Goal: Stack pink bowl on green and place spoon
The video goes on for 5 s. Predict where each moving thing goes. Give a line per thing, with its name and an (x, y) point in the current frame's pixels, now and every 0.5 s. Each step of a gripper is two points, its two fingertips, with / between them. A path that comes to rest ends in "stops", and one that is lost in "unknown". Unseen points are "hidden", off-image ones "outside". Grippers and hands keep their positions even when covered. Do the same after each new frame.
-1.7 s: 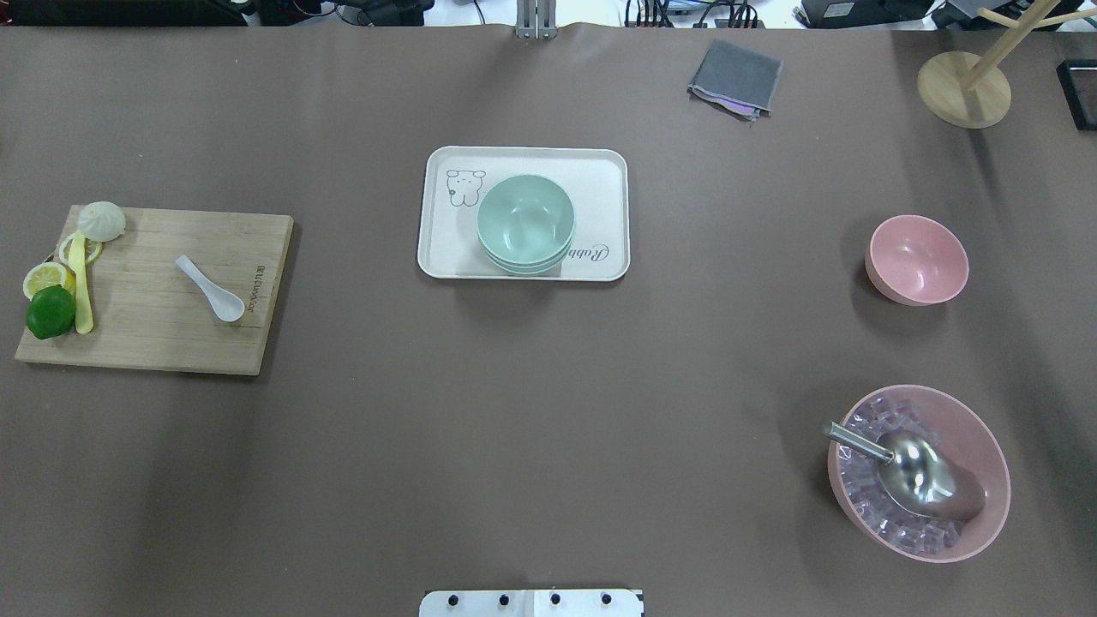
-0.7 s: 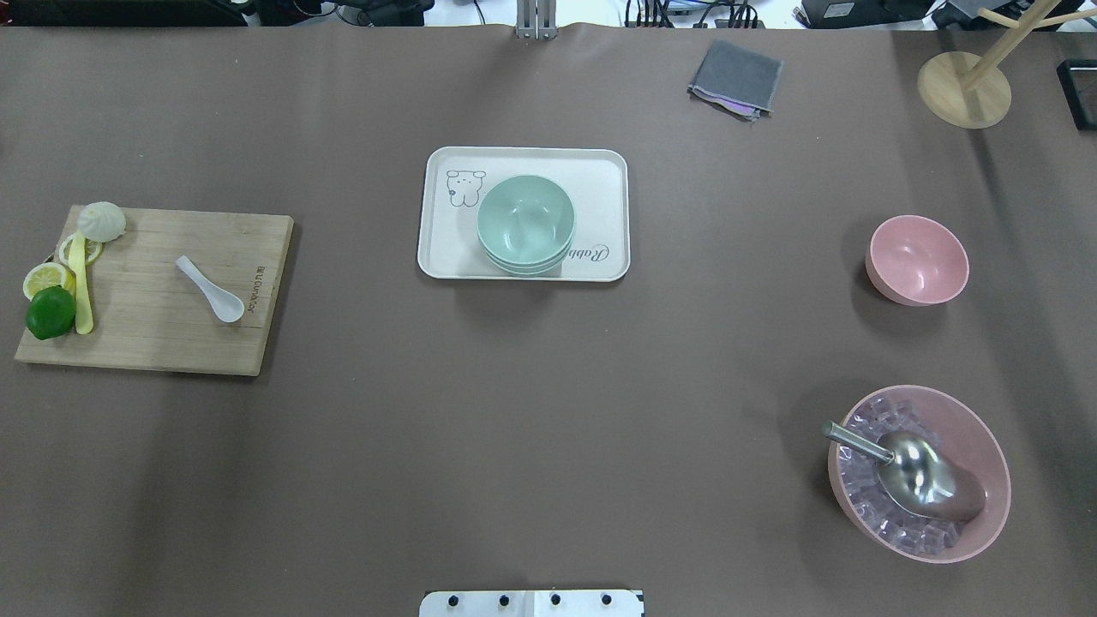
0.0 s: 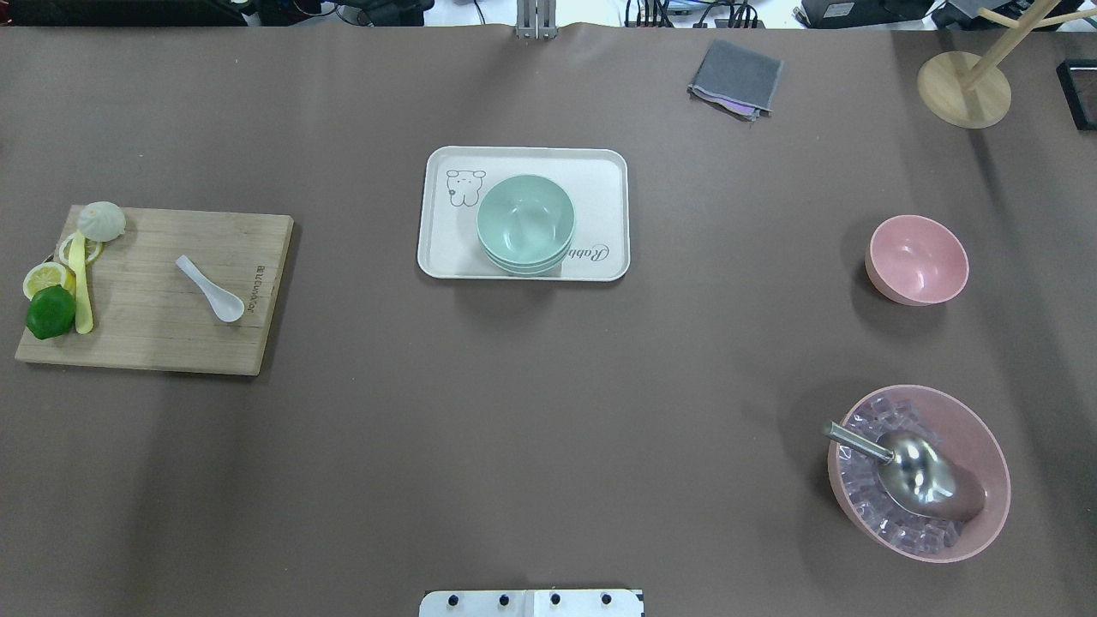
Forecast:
small pink bowl: (917, 260) (917, 260) (917, 260) (919, 261) (910, 259) (765, 224) (620, 188) (515, 168) (514, 188) (516, 194) (521, 205)
robot's left gripper: outside outside outside outside outside outside outside/(20, 240) (42, 263)/(101, 232) (106, 280)/(162, 250) (159, 290)/(210, 262) (183, 291)/(227, 267)
robot's right gripper: outside (1044, 243)/(1095, 246) (950, 255)/(1001, 256) (939, 278)/(979, 277) (952, 280)/(957, 280) (852, 211)/(855, 212) (648, 173)/(651, 174) (559, 201)/(562, 203) (559, 216)/(562, 218) (560, 219)/(564, 221) (552, 194)/(590, 216)

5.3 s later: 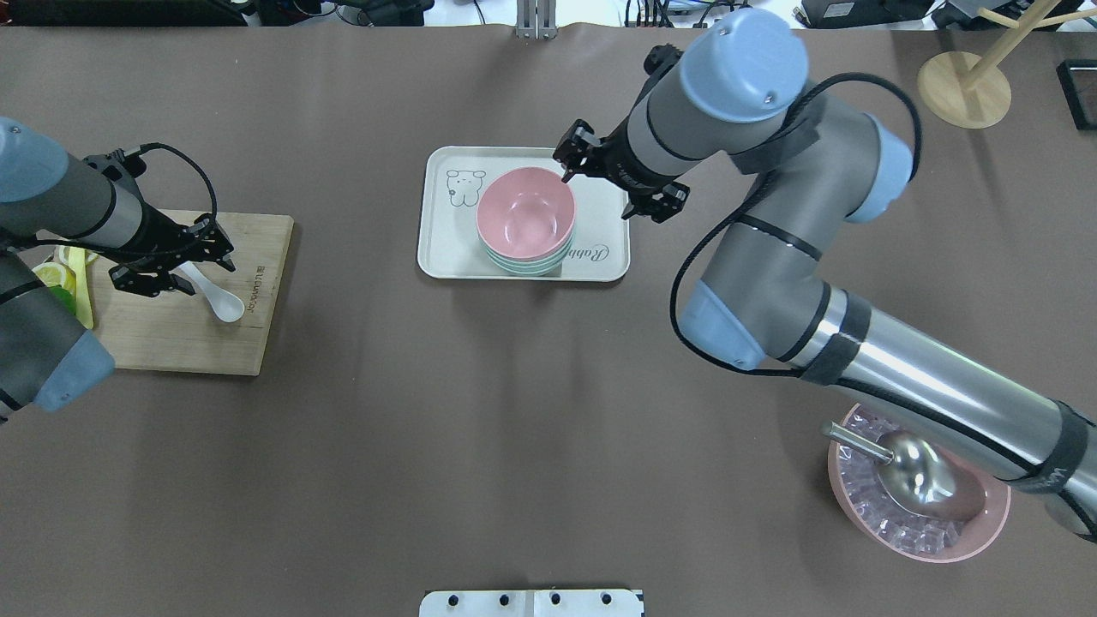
white soup spoon: (213, 291) (233, 293) (304, 262) (442, 214) (492, 222) (507, 220) stops
robot's left gripper: (201, 285)/(227, 271) (220, 280)/(223, 278) (288, 255)/(291, 253) (427, 211)/(430, 208) (477, 199)/(481, 195) (370, 224)/(419, 184) (190, 248)/(254, 222) outside/(63, 249) outside outside outside
robot's right gripper: (592, 166)/(651, 203) (640, 141)/(699, 182) (763, 120)/(824, 158) (891, 152)/(954, 175) (931, 178)/(994, 194) (939, 175)/(1003, 192) (995, 170)/(1059, 180) (1069, 187)/outside outside outside outside

